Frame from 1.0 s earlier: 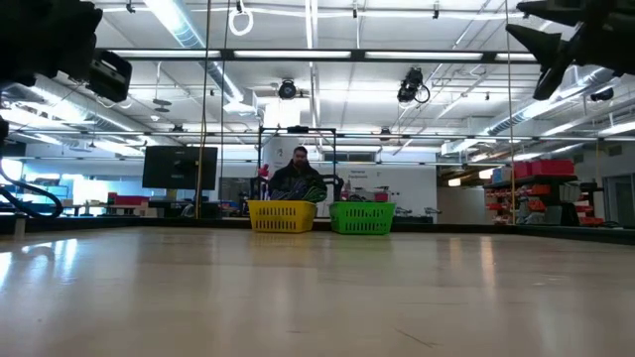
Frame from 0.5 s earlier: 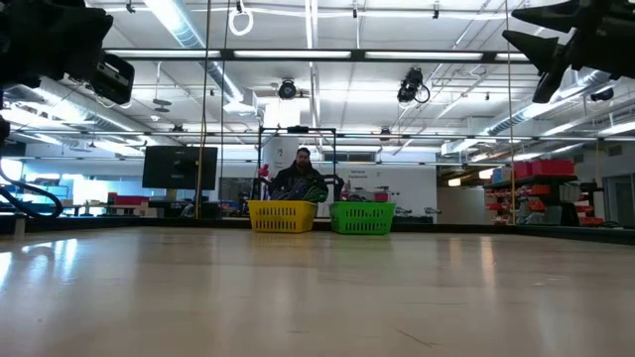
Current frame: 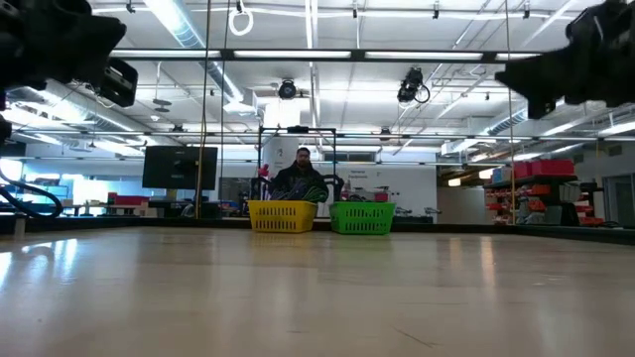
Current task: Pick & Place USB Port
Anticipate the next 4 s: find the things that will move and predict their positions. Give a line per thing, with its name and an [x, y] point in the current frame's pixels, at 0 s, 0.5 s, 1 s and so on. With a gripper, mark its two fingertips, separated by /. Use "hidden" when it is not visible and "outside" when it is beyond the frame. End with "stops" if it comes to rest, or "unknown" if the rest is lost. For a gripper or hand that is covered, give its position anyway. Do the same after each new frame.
robot's left gripper: [123, 31]/[118, 27] [138, 41]/[133, 37] [145, 49]/[141, 45] [152, 77]/[148, 75] [152, 67]/[148, 65] stops
robot's right gripper: [506, 60]/[497, 70] [508, 86]/[497, 93] stops

